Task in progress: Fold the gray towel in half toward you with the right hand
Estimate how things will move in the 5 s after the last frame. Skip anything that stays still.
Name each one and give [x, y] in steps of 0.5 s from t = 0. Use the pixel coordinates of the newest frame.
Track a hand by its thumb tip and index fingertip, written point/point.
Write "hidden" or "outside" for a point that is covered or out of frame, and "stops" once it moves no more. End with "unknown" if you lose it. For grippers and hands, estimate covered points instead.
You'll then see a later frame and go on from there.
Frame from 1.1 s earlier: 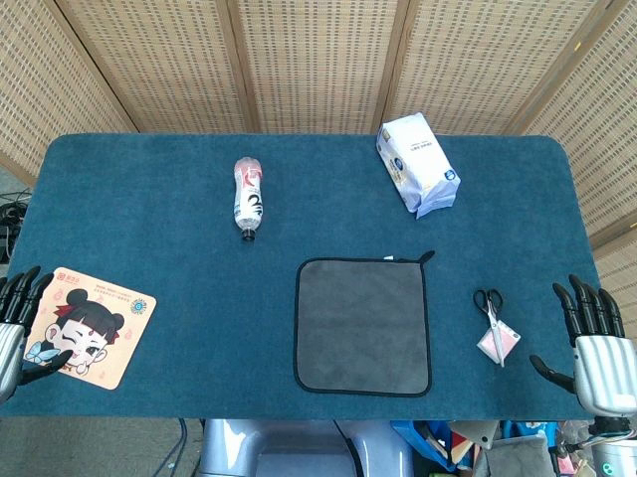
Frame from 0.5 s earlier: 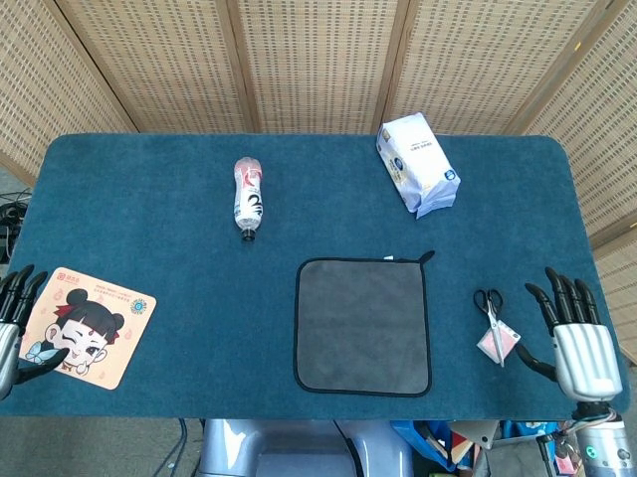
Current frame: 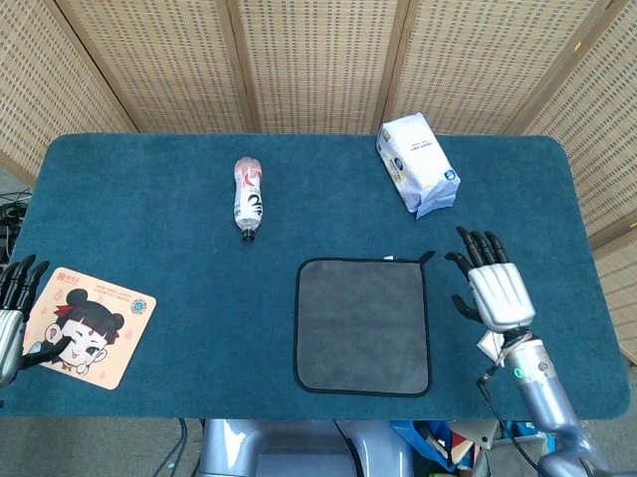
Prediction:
gray and green towel: [362, 326] [362, 326] [362, 326] [362, 326] [362, 326] [361, 329] [361, 336] [362, 348] [363, 355] stops
left robot hand: [70, 338]/[47, 262] [70, 331]/[48, 256] [64, 328]/[40, 253] [62, 327]/[38, 252] [62, 327]/[39, 253] [65, 329]/[43, 255] [71, 336]/[51, 259] [72, 341]/[53, 265] stops
right robot hand: [454, 296]/[446, 256] [402, 258]/[395, 236] [383, 260]/[375, 243] [382, 259]/[375, 249] [381, 263]/[375, 255] [379, 276]/[373, 268] [378, 299]/[372, 291] [382, 333]/[376, 322] [386, 356]/[380, 345] [387, 370]/[380, 358] [385, 379]/[374, 365]

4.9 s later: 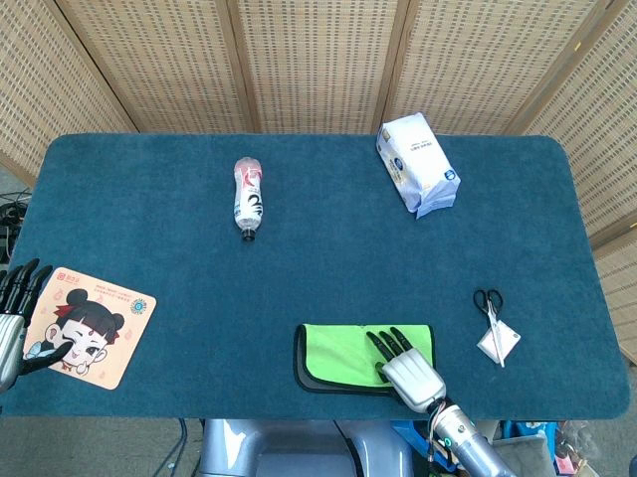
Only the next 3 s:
right robot hand: [385, 380]/[378, 369] [380, 376]/[355, 353] [343, 374]/[329, 364] [329, 372]/[319, 366] [328, 369]/[320, 360] [328, 373]/[321, 364] [323, 380]/[316, 372]

